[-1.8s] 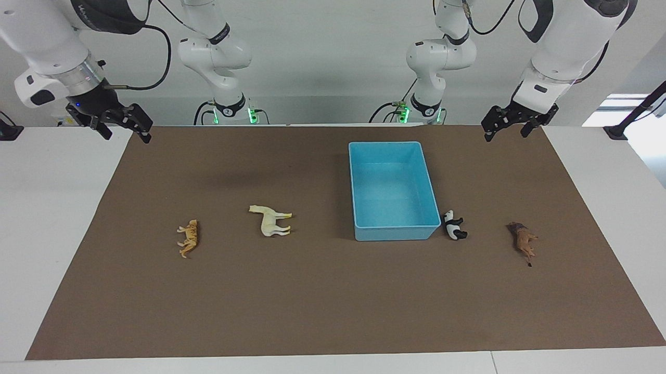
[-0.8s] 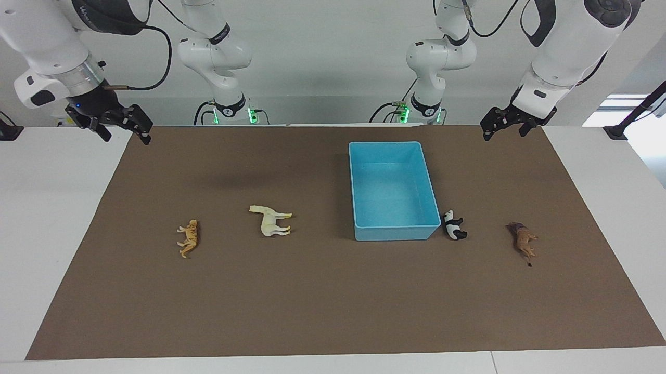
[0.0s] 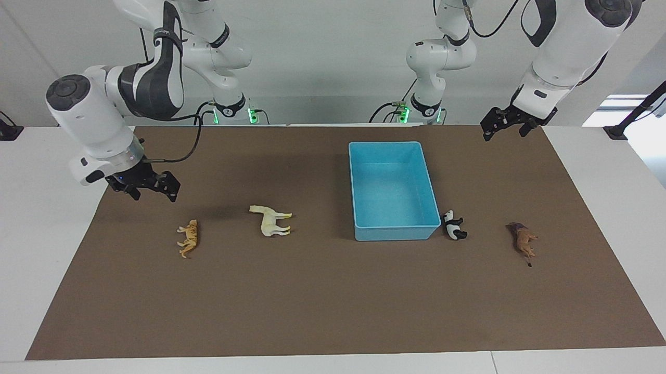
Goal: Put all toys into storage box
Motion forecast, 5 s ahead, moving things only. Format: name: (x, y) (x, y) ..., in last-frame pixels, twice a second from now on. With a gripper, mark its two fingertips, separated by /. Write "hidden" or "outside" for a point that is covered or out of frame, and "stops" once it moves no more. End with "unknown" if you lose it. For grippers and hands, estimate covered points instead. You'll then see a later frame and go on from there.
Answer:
orange toy tiger: (188, 238) (188, 238) (188, 238) (188, 238) (188, 238) (188, 239) (187, 241) (183, 242) (184, 239) (246, 212) (351, 178)
black and white toy panda: (454, 226) (454, 226) (454, 226) (454, 226) (454, 226) (457, 226) (465, 221) (454, 199) (397, 180) (380, 184) (379, 182)
robot's left gripper: (489, 137)/(523, 132) (484, 159)/(515, 153) (474, 195)/(502, 189) (455, 222)/(482, 217) (449, 227)/(475, 223) (448, 229)/(473, 224) (455, 227)/(469, 224) (460, 200)/(475, 194) (385, 171)/(402, 163) (432, 175)/(459, 164) (529, 200)/(558, 194)
robot's right gripper: (139, 199)/(173, 200) (143, 205)/(176, 207) (147, 217)/(179, 219) (159, 232)/(191, 233) (171, 242)/(202, 240) (173, 242)/(204, 237) (172, 241)/(201, 237) (183, 240)/(193, 239) (182, 239)/(193, 237) (228, 211)/(240, 209) (368, 170)/(380, 167)

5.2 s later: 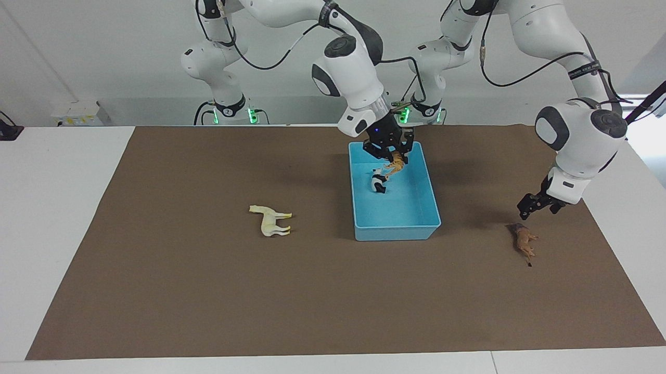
orange toy tiger: (394, 165) (403, 187) stops
cream toy horse: (272, 220) (272, 220) (272, 220) (272, 220) (272, 221) (272, 222) (271, 225) (292, 211) (357, 190) (397, 191) (401, 198)
brown toy lion: (523, 240) (523, 240) (523, 240) (525, 241) (494, 224) (432, 193) (397, 201) (389, 207) (389, 207) (387, 209) (385, 211)
robot's left gripper: (527, 217)/(555, 210) (518, 229)/(541, 220) (510, 231)/(532, 222) (516, 229)/(525, 226) (519, 213)/(529, 208) (427, 179)/(437, 173) (402, 180)/(415, 170) (459, 154)/(482, 140) (483, 136)/(512, 128) (482, 142)/(513, 136) (476, 147)/(507, 142)
robot's right gripper: (395, 165)/(405, 163) (395, 168)/(417, 167) (326, 182)/(359, 183) (248, 221)/(280, 221) (248, 220)/(277, 216) (251, 226)/(279, 221) (257, 228)/(274, 225) (273, 216)/(286, 214) (375, 181)/(389, 178) (385, 182)/(404, 181) (350, 179)/(381, 182)

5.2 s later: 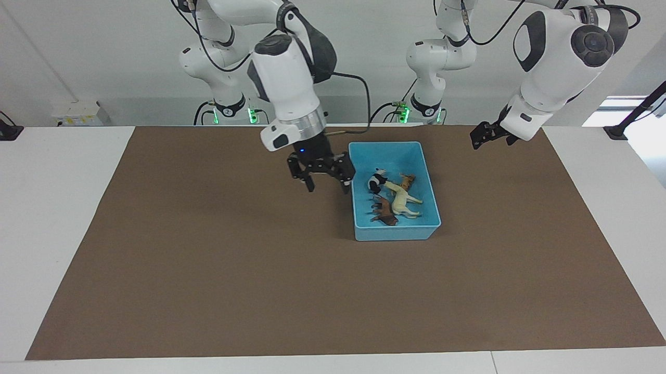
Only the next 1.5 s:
robot's right gripper: (313, 191)/(345, 192) (192, 224)/(228, 221) (146, 176)/(183, 174) (117, 139)/(157, 138)

